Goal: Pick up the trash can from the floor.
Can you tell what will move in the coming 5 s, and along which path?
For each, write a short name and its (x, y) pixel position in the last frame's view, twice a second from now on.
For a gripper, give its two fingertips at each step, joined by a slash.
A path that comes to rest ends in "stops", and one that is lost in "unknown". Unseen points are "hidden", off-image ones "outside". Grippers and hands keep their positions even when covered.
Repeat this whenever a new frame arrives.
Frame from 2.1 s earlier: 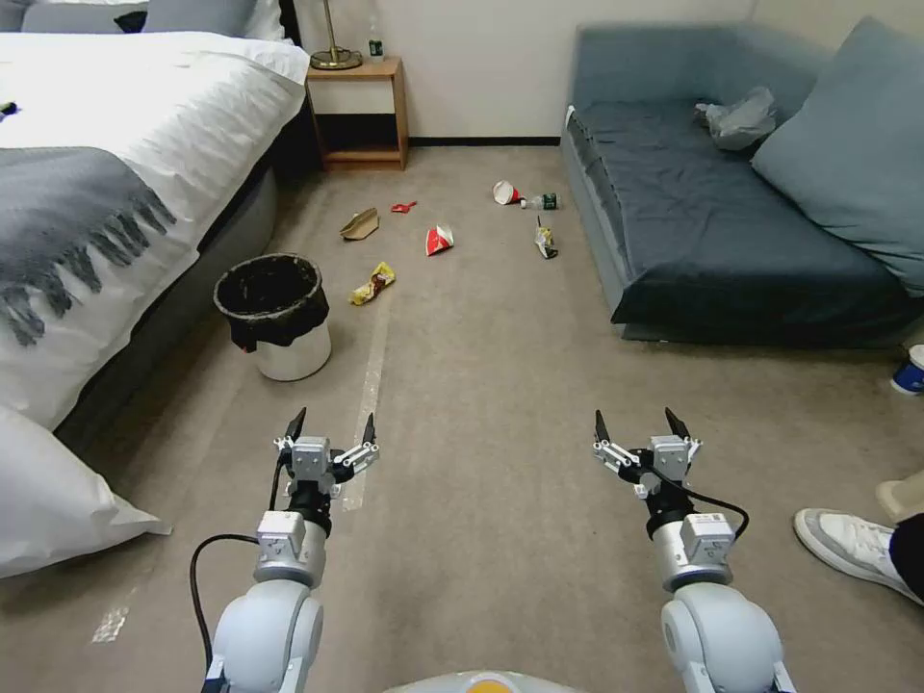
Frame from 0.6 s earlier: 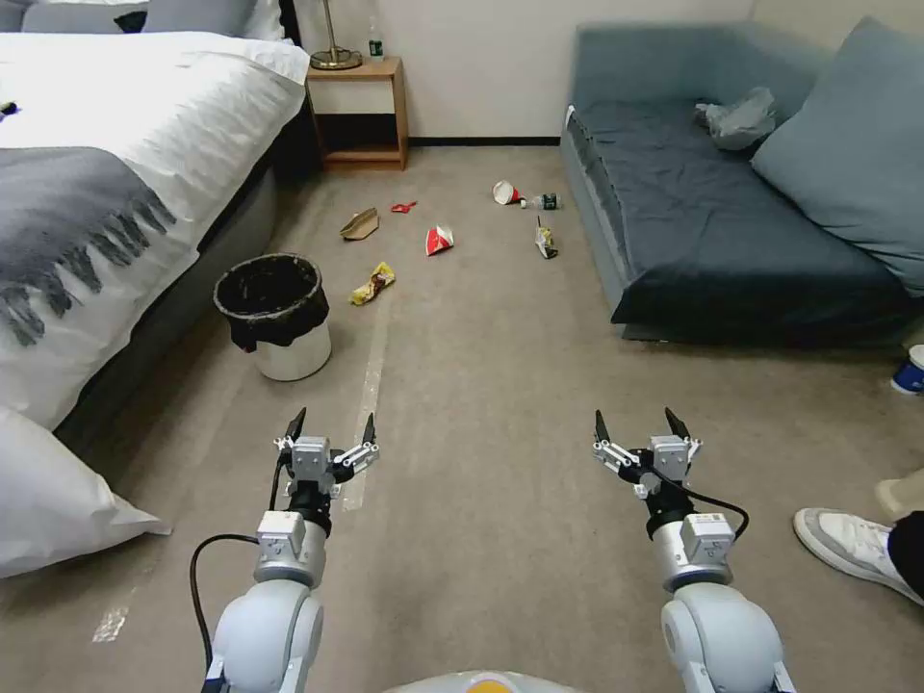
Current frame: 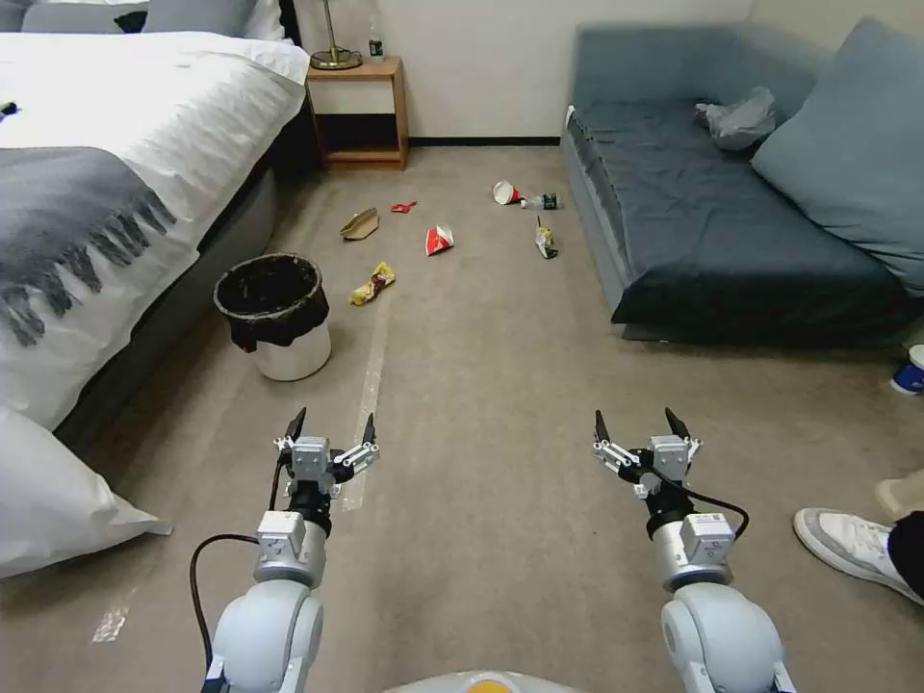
white trash can with black liner: (274, 316) (274, 316) (274, 316) (274, 316) (274, 316) (276, 316) (322, 304) (371, 295) (383, 294) (384, 304) (380, 324)
robot's left gripper: (307, 407)/(373, 410) (306, 408)/(372, 411) (204, 440)/(290, 421) (216, 440)/(299, 423) (221, 437)/(304, 421) (214, 443)/(298, 425) stops
robot's right gripper: (667, 408)/(600, 410) (669, 412)/(601, 414) (735, 467)/(649, 463) (733, 474)/(649, 469) (730, 475)/(645, 472) (727, 474)/(643, 471) (725, 476)/(641, 474) (723, 477)/(641, 475) (723, 477)/(640, 476) (720, 479)/(637, 479) (717, 481)/(635, 482)

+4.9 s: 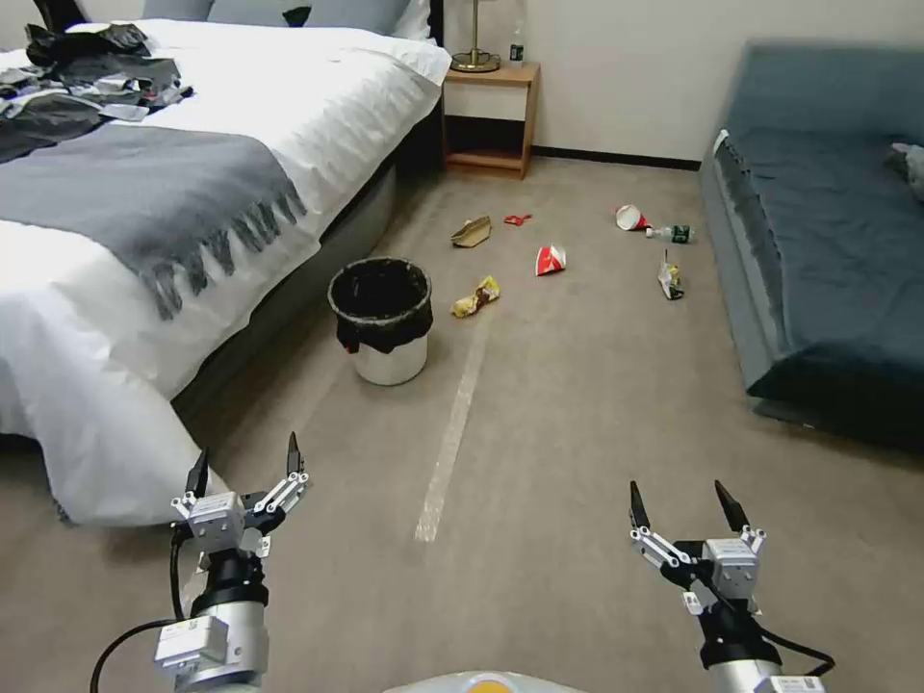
white trash can with black liner: (381, 319) (374, 348) (368, 380) (363, 410) (358, 433) stops
robot's left gripper: (207, 445)/(293, 428) (205, 444)/(291, 427) (202, 441)/(289, 424) (201, 442)/(288, 424) (198, 431)/(284, 415) (245, 365)/(318, 368) (232, 374)/(296, 375) (231, 396)/(289, 387) (266, 385)/(319, 373) (261, 396)/(314, 382) (285, 398)/(326, 386)

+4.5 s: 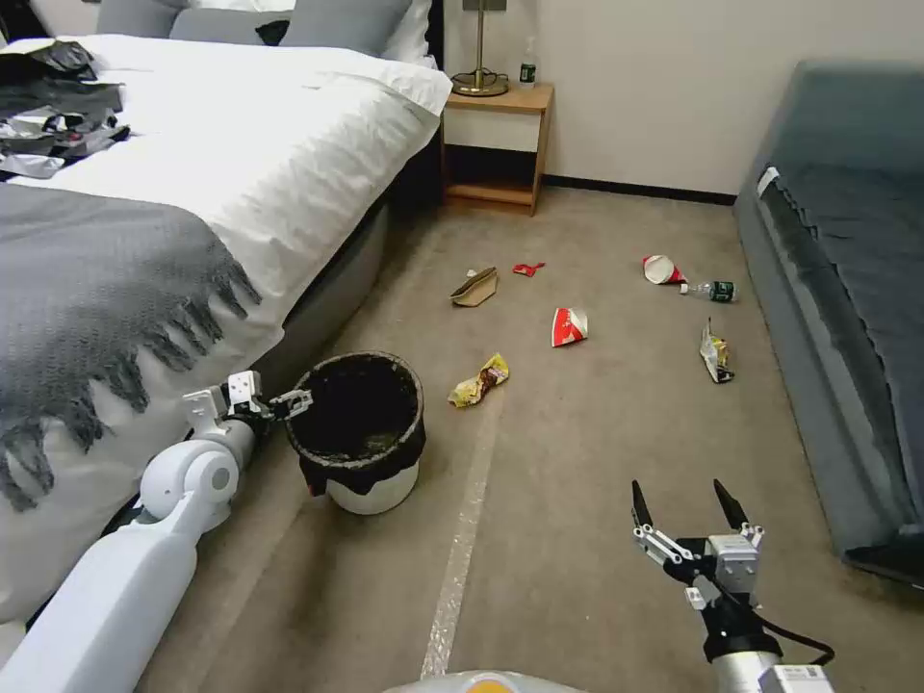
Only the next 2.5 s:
white trash can with black liner: (358, 433) (359, 433) (361, 433) (363, 431) (363, 410) (361, 365)
robot's left gripper: (261, 396)/(314, 382) (285, 398)/(326, 386) (298, 403)/(312, 399) (304, 406)/(308, 405) (305, 379)/(308, 378) (294, 322)/(298, 321)

